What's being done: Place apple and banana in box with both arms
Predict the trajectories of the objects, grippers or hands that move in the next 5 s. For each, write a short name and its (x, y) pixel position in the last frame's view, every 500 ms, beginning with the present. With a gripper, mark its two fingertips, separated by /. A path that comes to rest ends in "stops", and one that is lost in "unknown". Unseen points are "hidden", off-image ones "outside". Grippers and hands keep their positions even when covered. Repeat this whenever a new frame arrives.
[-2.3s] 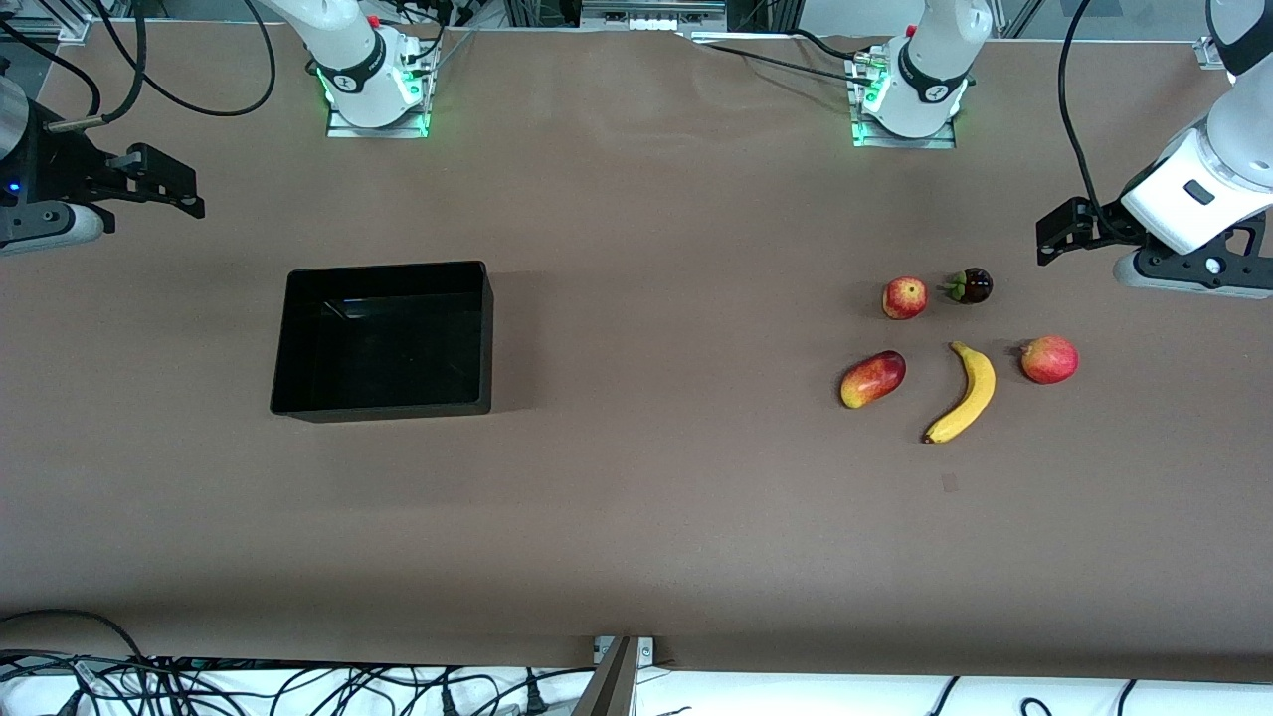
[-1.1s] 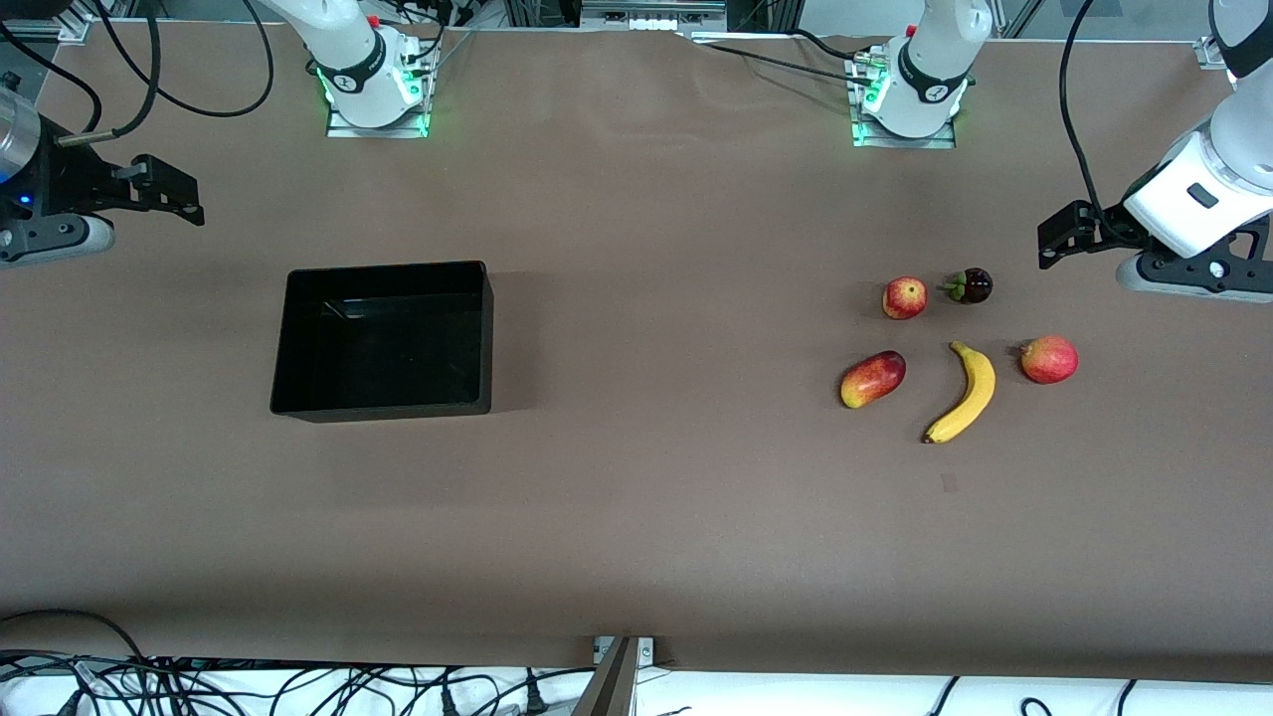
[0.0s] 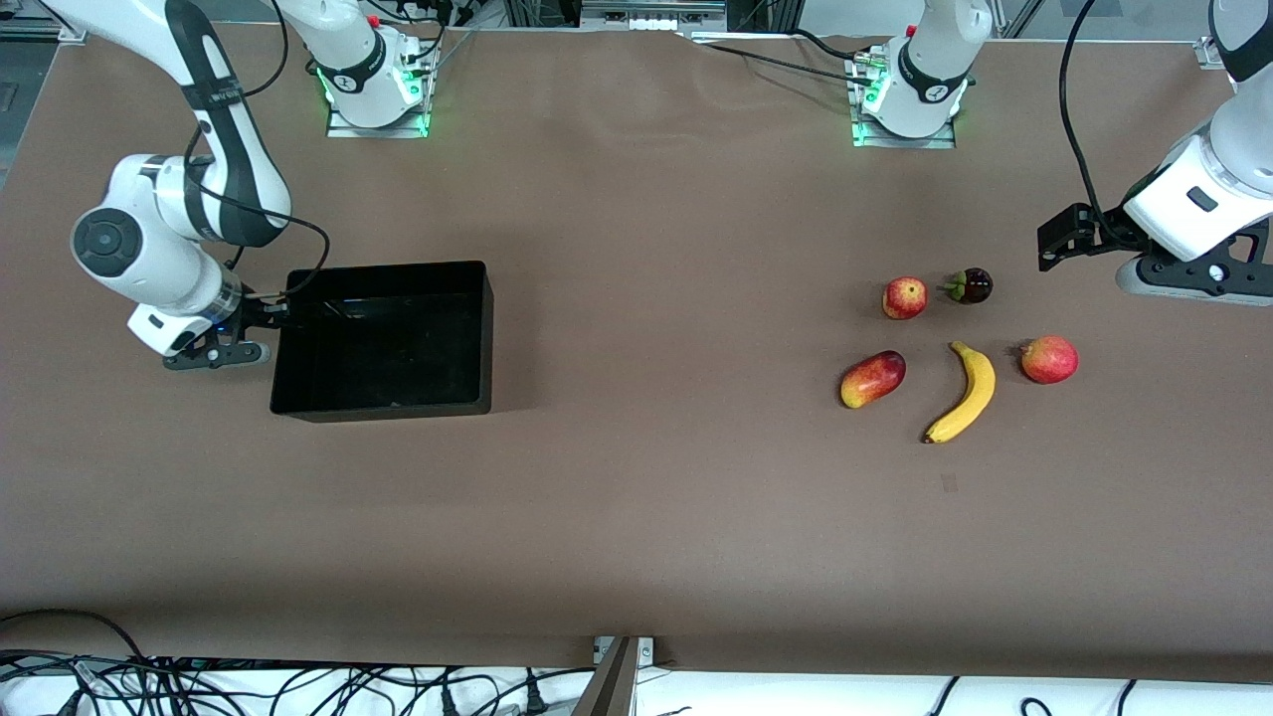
black box: (384, 340) (379, 341) (376, 346) (407, 356) (512, 359) (616, 361) (673, 357) (683, 350) stops
robot's left gripper: (1043, 266)/(1125, 273) (1042, 269)/(1124, 276) (1042, 269)/(1124, 276) (1042, 268)/(1124, 275) (1026, 237)/(1101, 243) (972, 282)/(1033, 287) (889, 299)/(942, 305) (880, 294)/(932, 299) (879, 295)/(915, 299) (876, 301)/(916, 307) (754, 305)/(796, 303)
robot's right gripper: (243, 337)/(299, 332) (270, 328)/(295, 326) (279, 331)/(282, 331) (305, 338)/(308, 337) (385, 336)/(388, 335) (534, 320)/(537, 320) (581, 322)/(584, 322) (585, 319)/(596, 319) (508, 345)/(560, 347) (304, 301)/(370, 299) (212, 261)/(284, 255)

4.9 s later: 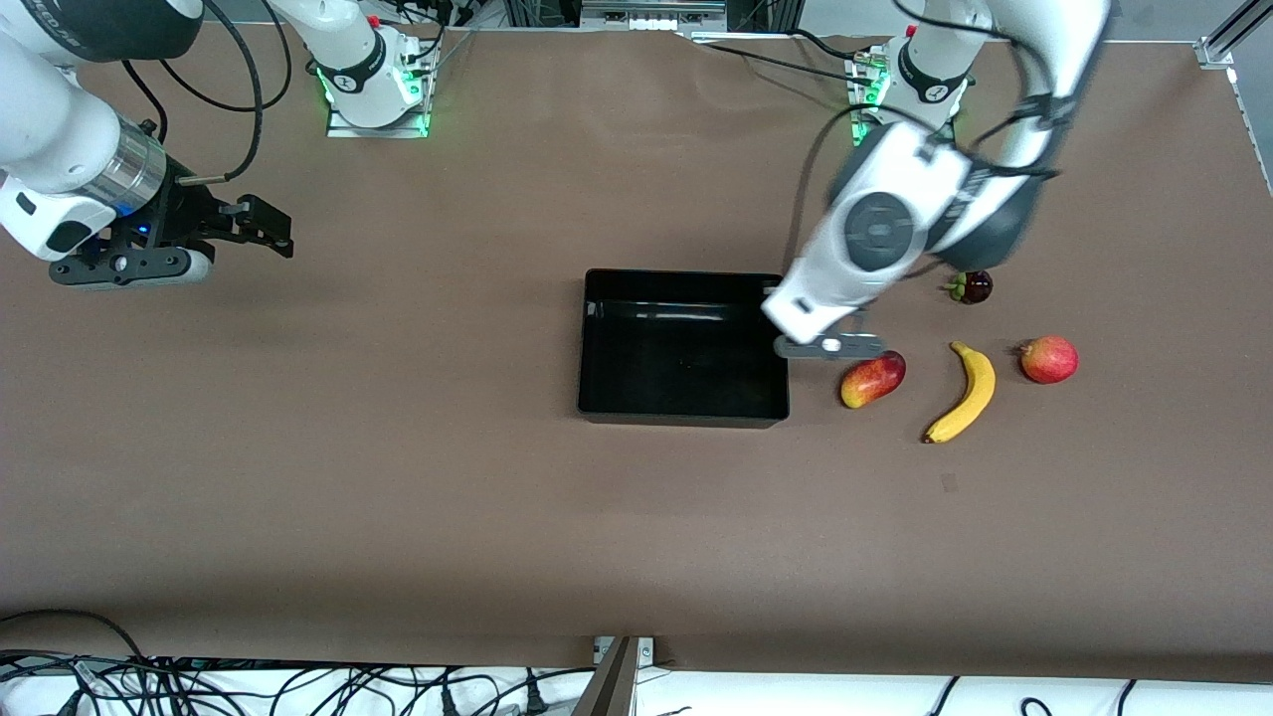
yellow banana: (967, 394) (967, 394) (967, 394) (967, 394) (967, 394) (967, 394) (967, 394) (963, 396) (890, 386) (771, 364) (652, 341)
robot's left gripper: (783, 307)/(825, 307) (711, 302)/(749, 296) (716, 316)/(756, 311) (717, 334)/(771, 326) (891, 381)/(955, 393) (957, 402)/(1009, 432) (941, 389)/(980, 418) (954, 403)/(969, 415) (917, 394)/(936, 407) (732, 337)/(753, 342) (640, 337)/(659, 340)
robot's right gripper: (214, 261)/(286, 255) (208, 261)/(281, 255) (191, 265)/(268, 260) (187, 272)/(264, 267) stops

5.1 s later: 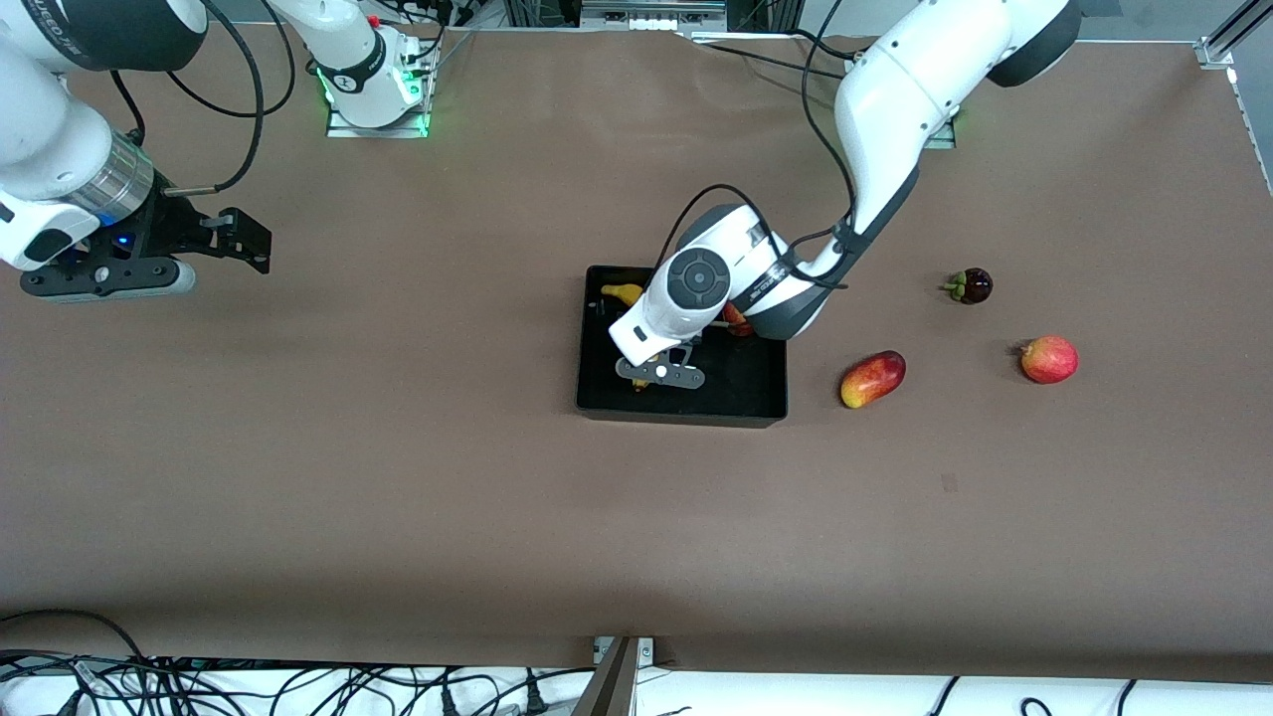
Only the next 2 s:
robot's left gripper: (640, 340)/(659, 342) (648, 357)/(699, 362) (833, 354)/(904, 361) (988, 310)/(1068, 324) (1032, 273)/(1115, 284)

